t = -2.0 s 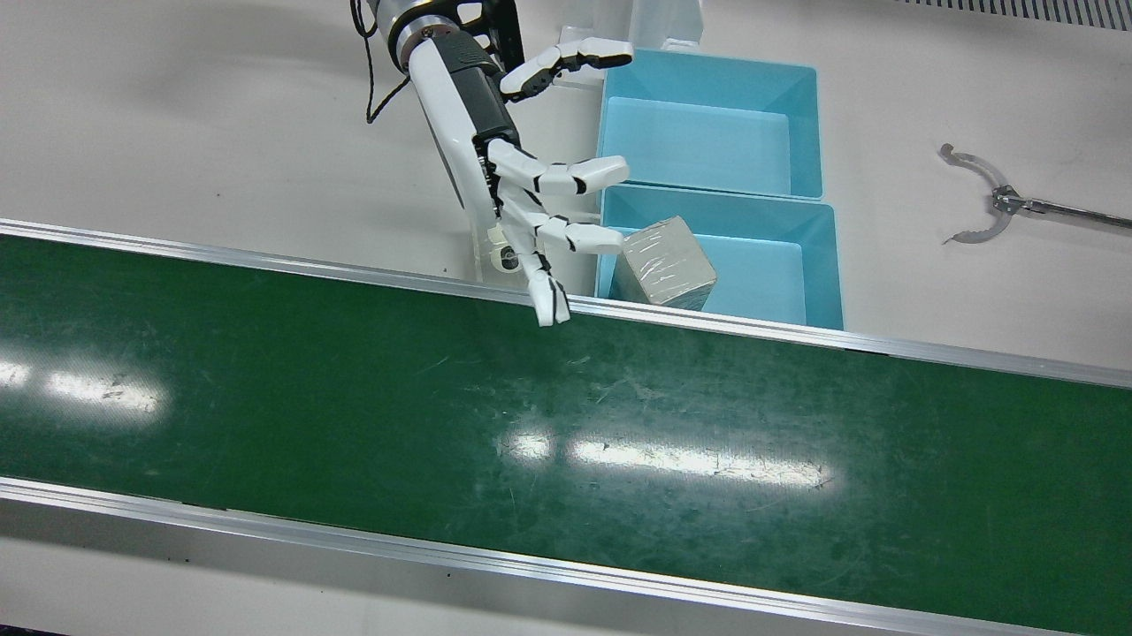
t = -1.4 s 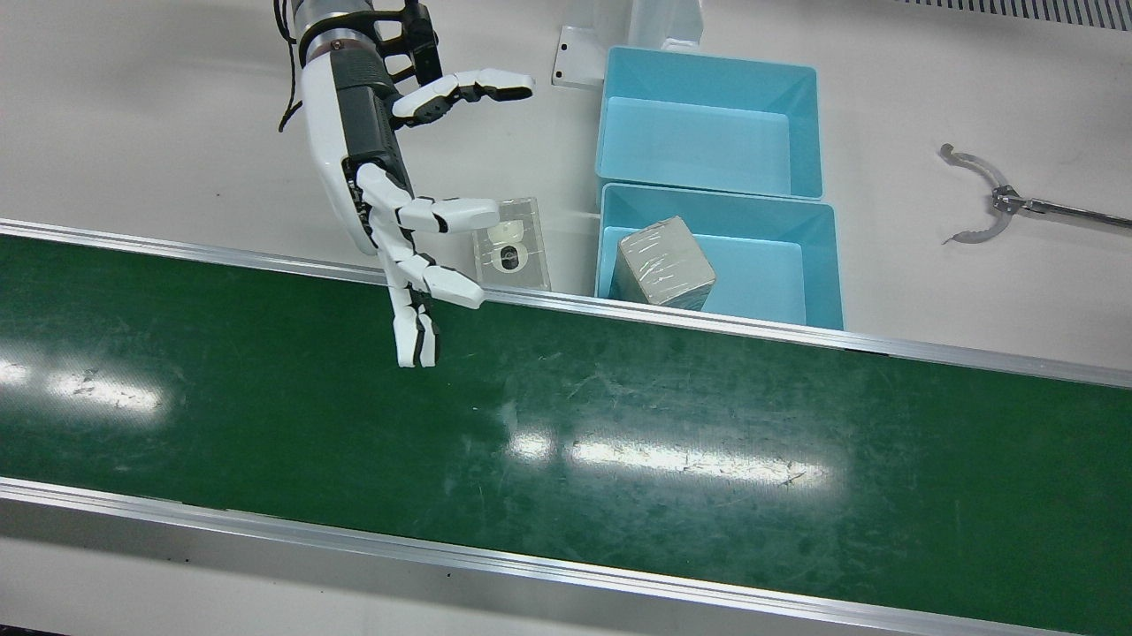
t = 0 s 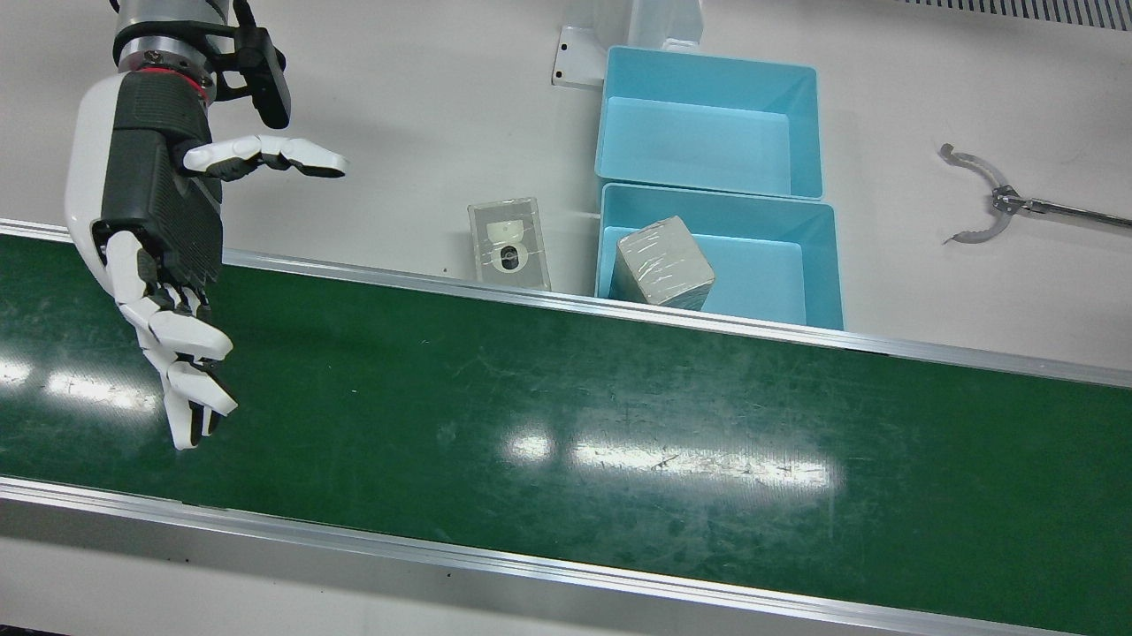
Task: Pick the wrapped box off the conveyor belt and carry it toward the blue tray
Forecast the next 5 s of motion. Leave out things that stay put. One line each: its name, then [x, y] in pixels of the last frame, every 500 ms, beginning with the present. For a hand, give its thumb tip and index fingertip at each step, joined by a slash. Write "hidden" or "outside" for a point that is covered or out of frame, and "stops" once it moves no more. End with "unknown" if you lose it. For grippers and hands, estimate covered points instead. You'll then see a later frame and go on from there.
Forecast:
white plastic-wrapped box: hidden hidden hidden hidden hidden [1111, 511] [1097, 502] [1083, 493] [1049, 486] [1009, 480] [967, 474]
white five-fingered robot hand: [343, 166]/[228, 346] [359, 184]/[252, 362] [376, 203]/[275, 377] [384, 198]/[287, 379] [387, 177]/[292, 372] [391, 162]/[299, 365] [400, 166]/[316, 361] [409, 170]/[333, 357] [416, 171]/[340, 353] [422, 176]/[350, 356] [426, 179]/[354, 364]

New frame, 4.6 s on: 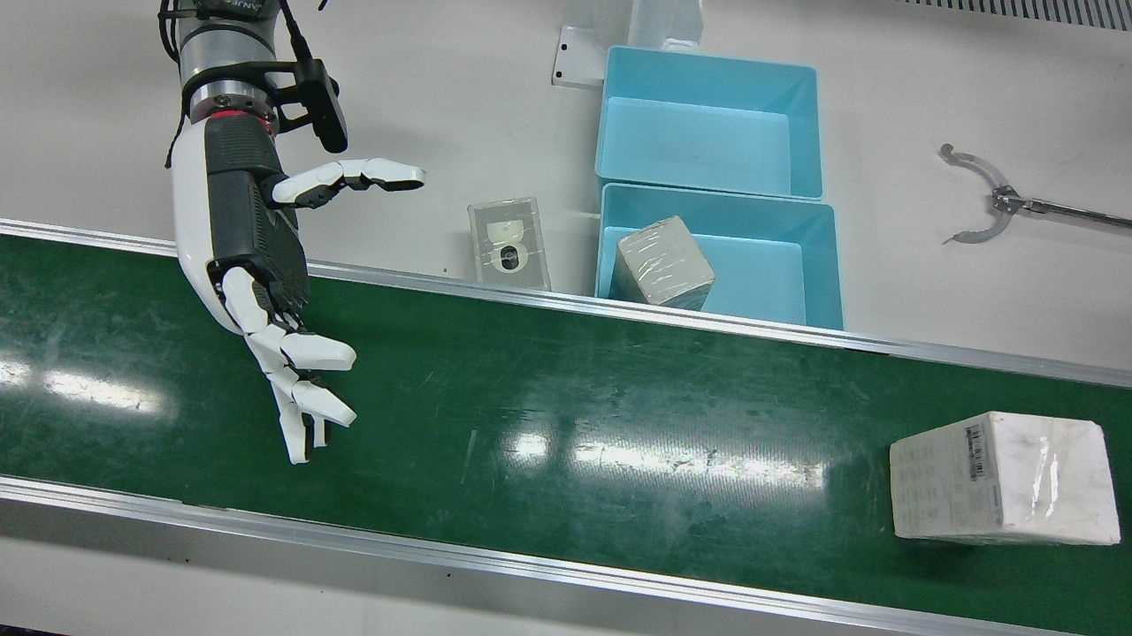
white plastic-wrapped box: [1001, 479] [958, 473] [915, 467] [871, 460] [825, 454] [778, 447] [738, 441] [698, 435] [658, 429] [600, 420] [549, 414]
white five-fingered robot hand: [423, 177]/[352, 357] [427, 180]/[354, 366] [431, 183]/[356, 375] [432, 194]/[354, 394] [429, 215]/[347, 430] [426, 237]/[340, 466] [426, 246]/[342, 465] [425, 256]/[344, 463] [424, 265]/[347, 461] [449, 288]/[377, 473] [461, 299]/[396, 473]

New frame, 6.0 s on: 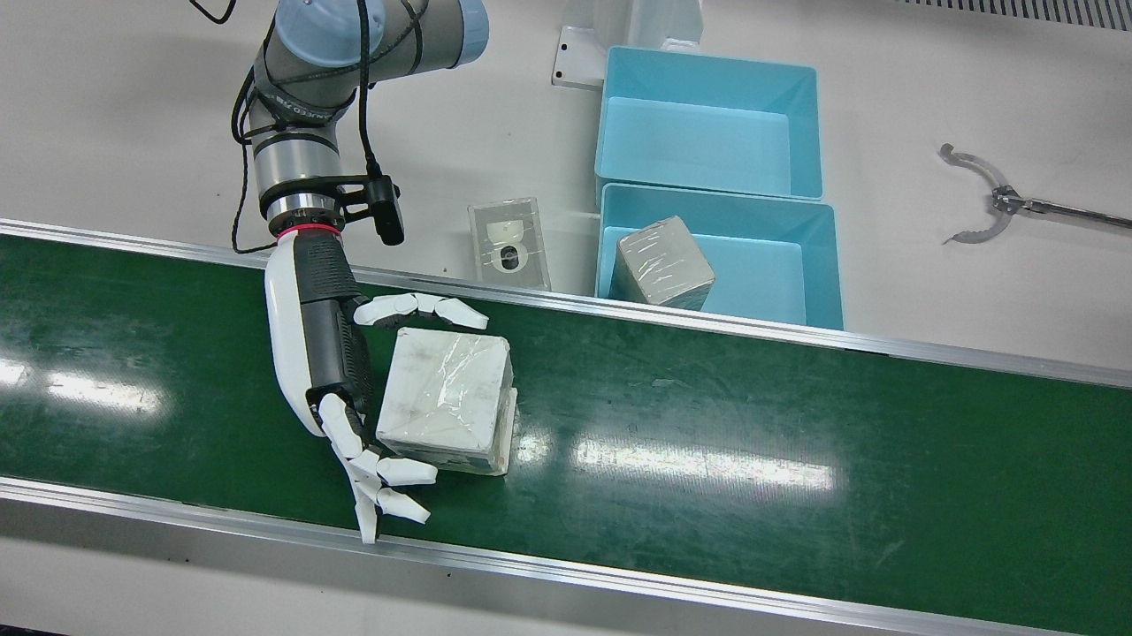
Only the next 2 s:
white plastic-wrapped box: [447, 401] [472, 359] [517, 295] [642, 144] [743, 23]
white five-fingered robot hand: [485, 322]/[435, 473] [498, 283]/[466, 425] [527, 228]/[514, 349] [618, 102]/[632, 158] [690, 2]/[727, 5]

